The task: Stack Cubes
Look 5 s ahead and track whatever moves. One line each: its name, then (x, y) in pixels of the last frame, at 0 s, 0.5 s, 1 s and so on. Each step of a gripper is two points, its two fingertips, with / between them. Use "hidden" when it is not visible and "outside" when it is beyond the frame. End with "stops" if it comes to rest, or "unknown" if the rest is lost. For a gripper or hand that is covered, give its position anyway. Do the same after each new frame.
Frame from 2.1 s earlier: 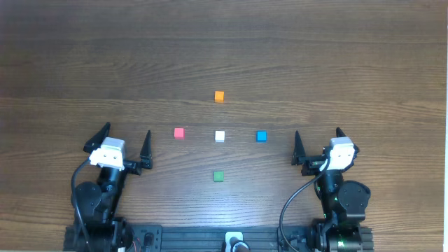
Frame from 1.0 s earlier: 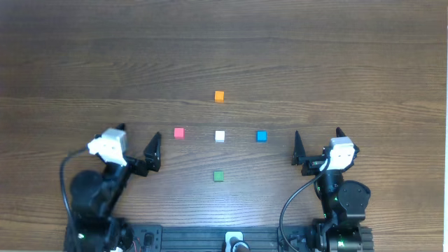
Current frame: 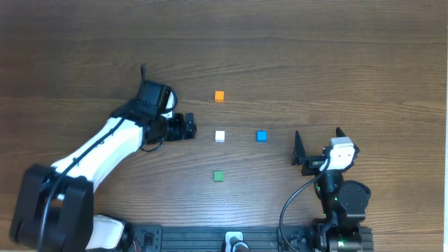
robot's left gripper: (167, 134)/(195, 130) (169, 132)/(196, 130) (167, 135)/(193, 136) (170, 134)/(190, 135) (174, 134)/(186, 135) (177, 134)/(184, 134) (184, 126)/(190, 126) (214, 127)/(221, 127) (217, 135)/(224, 134) stops

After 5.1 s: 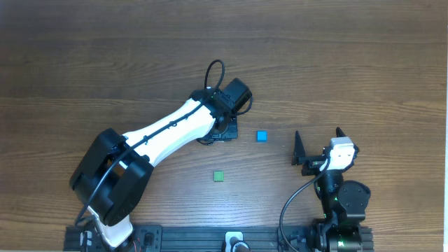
robot's left gripper: (217, 134)/(223, 134) (217, 134)/(223, 134) (215, 135)/(224, 134) (212, 135)/(228, 134) (212, 90)/(232, 88) (212, 93)/(229, 93) (214, 95)/(230, 96) (217, 99)/(226, 99) (216, 101)/(222, 101) (228, 108)/(235, 108) (223, 127)/(230, 127)

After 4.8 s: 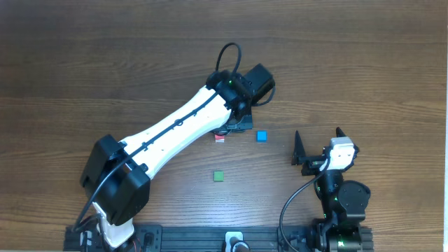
robot's left gripper: (226, 126)/(233, 125) (218, 131)/(225, 130) (219, 132)/(225, 131) (219, 131)/(225, 130) (218, 132)/(224, 131) (216, 133)/(223, 132) (216, 132)/(223, 132) (216, 133)/(223, 132) (216, 133)/(224, 132) (214, 133)/(225, 131) (205, 134)/(235, 130)

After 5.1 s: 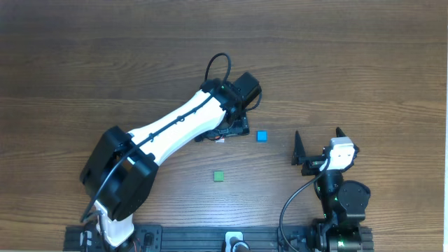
robot's left gripper: (205, 135)/(236, 130) (206, 159)/(240, 154) (183, 156)/(215, 144) (133, 157)/(158, 139) (113, 137)/(142, 132) (109, 124)/(143, 129) (116, 126)/(150, 131) stops

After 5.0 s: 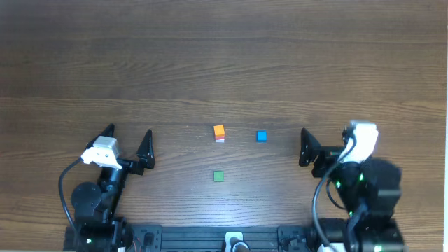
robot's right gripper: (304, 130)/(341, 131) (268, 138)/(302, 139) (217, 164)/(251, 161) (210, 174)/(242, 170) (206, 176)/(238, 171) (206, 177)/(238, 173) (207, 176)/(239, 172) (207, 176)/(239, 172) (207, 177)/(239, 174) (210, 177)/(235, 175) (213, 175)/(231, 173)

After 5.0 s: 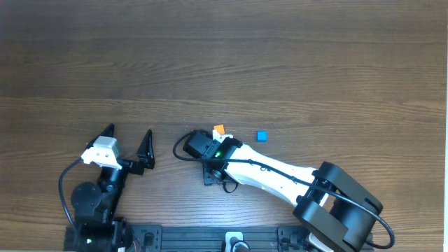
robot's right gripper: (213, 175)/(231, 173) (213, 176)/(229, 174) (214, 176)/(227, 175) (216, 176)/(226, 176) (218, 176)/(223, 176) (219, 175)/(221, 175) (223, 162)/(225, 162) (221, 133)/(224, 133) (221, 125)/(225, 125) (220, 126)/(224, 126) (219, 128)/(222, 128)

